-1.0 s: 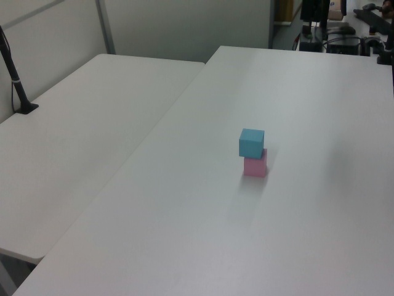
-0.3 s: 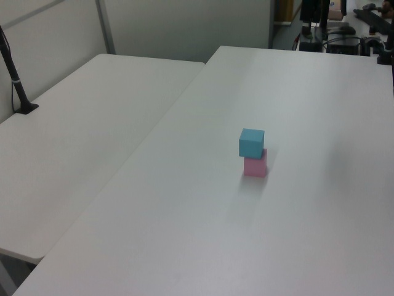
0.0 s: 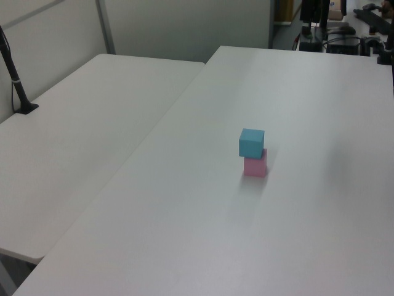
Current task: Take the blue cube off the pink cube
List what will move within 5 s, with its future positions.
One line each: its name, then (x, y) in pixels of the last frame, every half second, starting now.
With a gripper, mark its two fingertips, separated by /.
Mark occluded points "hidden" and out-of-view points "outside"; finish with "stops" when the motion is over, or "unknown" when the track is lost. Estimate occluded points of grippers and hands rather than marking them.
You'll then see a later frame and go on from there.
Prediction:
blue cube: (252, 143) (252, 143) (252, 143) (252, 143) (252, 143) (252, 143) (252, 143) (252, 143) (253, 142) (268, 116) (297, 107)
gripper: (316, 23)/(307, 35) (316, 24)/(306, 35) (302, 45)/(303, 58) (275, 92)/(269, 106) (261, 125)/(253, 141) (259, 128)/(250, 144) (259, 127)/(250, 144) (259, 128)/(250, 144) (257, 139)/(252, 149) (270, 109)/(265, 118) (302, 99)/(298, 109)

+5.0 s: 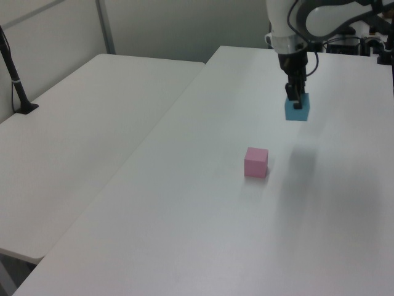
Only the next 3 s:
blue cube: (297, 107) (310, 122) (314, 134) stops
gripper: (302, 100)/(299, 109) (316, 116)/(314, 125) (317, 123)/(314, 135) (317, 111)/(313, 127) (314, 57)/(306, 68) (318, 28)/(308, 36) (312, 15)/(304, 23)

